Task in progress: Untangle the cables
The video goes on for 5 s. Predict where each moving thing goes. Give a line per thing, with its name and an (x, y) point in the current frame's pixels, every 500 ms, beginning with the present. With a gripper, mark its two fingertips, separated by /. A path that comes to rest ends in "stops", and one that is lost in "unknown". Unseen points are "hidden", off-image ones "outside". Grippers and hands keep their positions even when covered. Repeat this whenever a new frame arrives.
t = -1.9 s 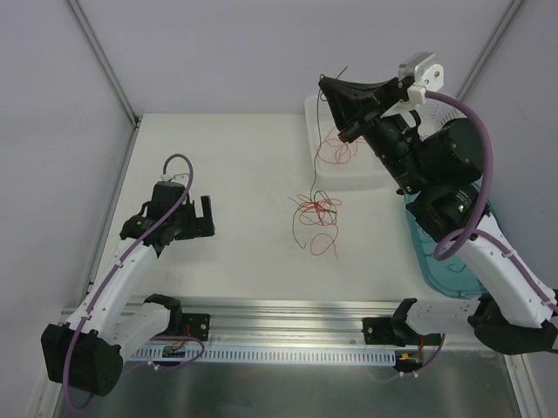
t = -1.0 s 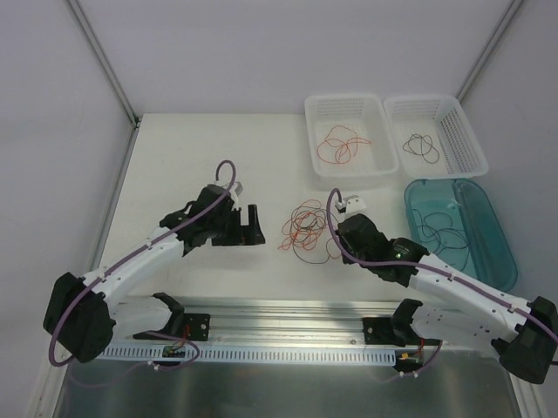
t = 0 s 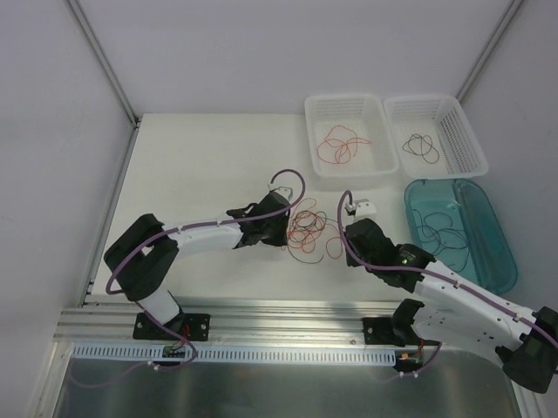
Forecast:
dark brown cable: (308, 233) (292, 233) (287, 233) (266, 242) (259, 239) (261, 235) (274, 221) (289, 222) (293, 233) (283, 230) (281, 230)
dark brown cable: (306, 226) (239, 235) (222, 234) (226, 233) (226, 234) (236, 234) (278, 220) (321, 220) (323, 237) (309, 232) (308, 236)
long red-orange cable: (303, 226) (231, 229) (216, 228) (221, 232) (221, 234) (225, 232) (246, 218) (268, 215) (262, 229) (258, 232) (260, 239)
short red-orange cable: (318, 236) (262, 240) (242, 247) (238, 250) (238, 251) (248, 247) (292, 229) (336, 231) (341, 245) (326, 241) (323, 244)
robot's left gripper: (286, 239)/(287, 239) (200, 212)/(201, 211) (181, 202)/(182, 202) (214, 226)/(215, 226) (214, 225)/(215, 225) (212, 225)/(213, 225) (192, 220)/(192, 220) (181, 220)/(182, 220) (177, 222)/(178, 222) (180, 224)/(181, 223) (191, 228)/(193, 228)
robot's right gripper: (348, 248)/(348, 248) (376, 242)/(376, 242) (386, 241)/(388, 242) (308, 237)/(324, 230) (232, 223)/(246, 213) (221, 233)/(231, 226) (261, 226)/(261, 226) (358, 202)/(358, 202) (352, 219)/(360, 218) (328, 240)/(343, 235) (302, 231)/(322, 227)

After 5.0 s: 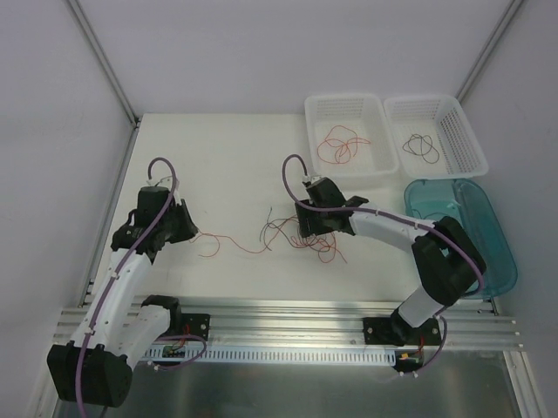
dark brown cable: (281, 230) (281, 230) (282, 231) (282, 233) (266, 212) (207, 173) (241, 206) (253, 221) (257, 225) (256, 232) (302, 210)
dark brown cable: (308, 236) (316, 239) (321, 235) (324, 237) (328, 239) (341, 240) (335, 244) stops
long red-orange cable: (261, 239) (271, 242) (273, 235) (273, 235) (274, 233) (285, 233) stops
short red-orange cable: (323, 245) (323, 245) (321, 242) (323, 245) (332, 248) (347, 249) stops
robot's left gripper: (193, 229)/(196, 229) (199, 236)/(225, 230) (242, 222)/(265, 218) (270, 221)/(277, 220) (243, 199)/(243, 199) (178, 165)/(179, 165) (222, 195)/(222, 195) (239, 207)/(240, 207) (241, 208)/(241, 208) (241, 208)/(242, 209) (210, 196)/(237, 202)
robot's right gripper: (302, 232)/(319, 227) (315, 231)/(315, 231) (324, 228)/(324, 228) (324, 233)/(324, 233) (339, 236)/(339, 236) (352, 240)/(354, 240) (322, 244)/(341, 234) (270, 230)/(285, 211) (244, 231)/(252, 210) (246, 226)/(246, 226) (286, 203)/(286, 203)

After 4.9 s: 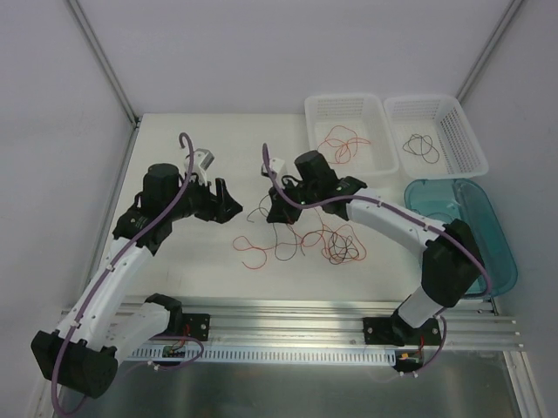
dark brown cable: (276, 228) (380, 157) (433, 142) (433, 157) stops
dark brown cable: (335, 246) (335, 246) (335, 246) (335, 246) (335, 246) (335, 246) (335, 246) (355, 224) (378, 224) (371, 232) (368, 233)
long red-orange cable: (286, 233) (286, 233) (286, 233) (286, 233) (286, 233) (286, 233) (286, 233) (289, 235) (310, 243) (319, 249) (320, 254)
short red-orange cable: (347, 246) (347, 246) (347, 246) (347, 246) (347, 246) (347, 246) (346, 246) (360, 223) (379, 223) (373, 232) (371, 233)
robot's left gripper: (223, 200)/(241, 206) (196, 193)/(226, 197) (199, 194)/(229, 198) (206, 197)/(234, 201) (217, 204)/(242, 207) (245, 223)/(270, 225) (273, 235)/(296, 239) (284, 233)/(287, 233) (274, 225)/(275, 225) (285, 227)/(307, 231) (304, 236)/(323, 244)
robot's right gripper: (268, 219)/(268, 219) (385, 140)/(385, 140) (446, 119)/(447, 120) (420, 133)/(444, 144) (346, 207)/(371, 213) (333, 239)/(355, 239) (335, 245)/(335, 245) (351, 215)/(351, 215) (395, 218)/(395, 218) (373, 227)/(373, 227) (372, 228)/(372, 228)

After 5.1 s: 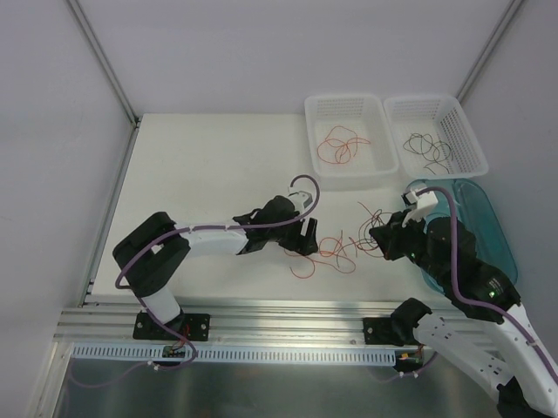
dark brown cable: (368, 233) (367, 235) (369, 237) (364, 243) (345, 252) (340, 251) stops
long red-orange cable: (320, 255) (318, 254) (307, 243) (260, 225) (254, 210) (257, 177) (250, 177) (247, 189) (245, 200) (242, 205) (244, 217)
short red-orange cable: (371, 233) (369, 234) (371, 235) (369, 242) (357, 252) (352, 256) stops
robot's left gripper: (299, 239)/(318, 248) (310, 234)/(327, 249) (298, 225)/(298, 225) (216, 205)/(217, 205) (231, 193)/(231, 193) (246, 131)/(247, 131) (253, 140)/(254, 140) (251, 158)/(251, 158) (249, 168)/(249, 168) (249, 177)/(250, 177) (237, 188)/(238, 188)
robot's right gripper: (372, 229)/(372, 229) (370, 231)/(370, 231) (372, 231)/(372, 231) (372, 230)/(372, 230) (342, 250)/(350, 249) (332, 245)/(358, 236) (294, 232)/(314, 218) (254, 227)/(270, 213) (232, 216)/(248, 205) (234, 230)/(246, 223) (247, 234)/(247, 234)

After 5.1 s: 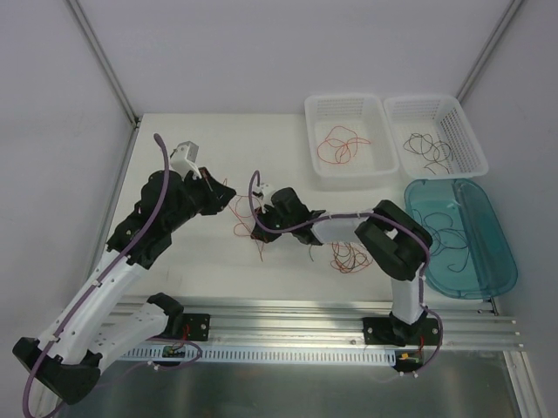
long red-orange cable: (245, 219) (264, 219) (322, 160) (340, 160) (350, 160) (350, 160) (350, 160) (350, 160) (351, 158) (355, 155) (360, 156)
robot's left gripper: (234, 190)/(235, 190) (246, 188)/(247, 188) (312, 122)/(313, 122) (342, 118)/(355, 123) (321, 131)/(344, 139) (246, 152)/(278, 157) (191, 220)/(224, 223) (190, 225)/(222, 229) stops
robot's right gripper: (252, 235)/(252, 235) (288, 201)/(288, 201) (347, 148)/(347, 148) (363, 127)/(364, 127) (353, 127)/(372, 130) (343, 161)/(363, 155) (348, 181)/(365, 169) (348, 176)/(359, 165) (350, 173)/(351, 172) (357, 140)/(357, 140) (346, 150)/(368, 141)

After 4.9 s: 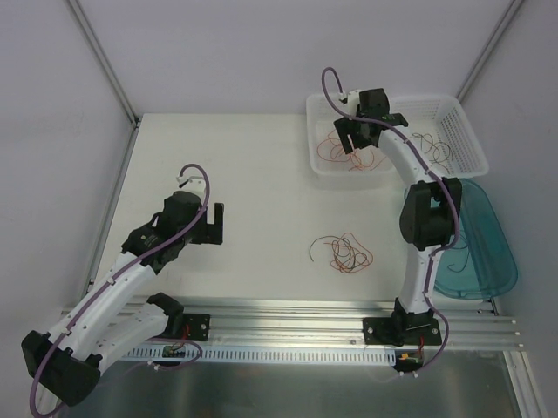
dark brown cable: (339, 251) (339, 251) (337, 251) (332, 253) (332, 253) (332, 256) (335, 255) (349, 249) (354, 246) (362, 249) (369, 252)
short red-orange cable: (351, 256) (351, 256) (348, 257) (339, 259) (338, 256) (337, 258) (334, 255) (302, 235) (228, 228) (242, 236) (255, 243)
robot's left gripper: (188, 225)/(220, 229) (193, 227)/(225, 232) (215, 236)/(244, 242) (251, 250)/(279, 259) (294, 235)/(322, 242) (316, 243)/(337, 245) (315, 247)/(316, 247) (238, 218)/(238, 218) (189, 219)/(190, 218) (209, 229)/(210, 228) (222, 240)/(222, 240)
robot's right gripper: (347, 148)/(367, 139) (340, 198)/(364, 192) (348, 250)/(366, 250) (342, 258)/(342, 258) (346, 250)/(346, 250) (347, 252)/(347, 252) (352, 253)/(352, 253) (372, 246)/(373, 246) (378, 250)/(378, 250) (359, 238)/(383, 238) (357, 249)/(378, 253)

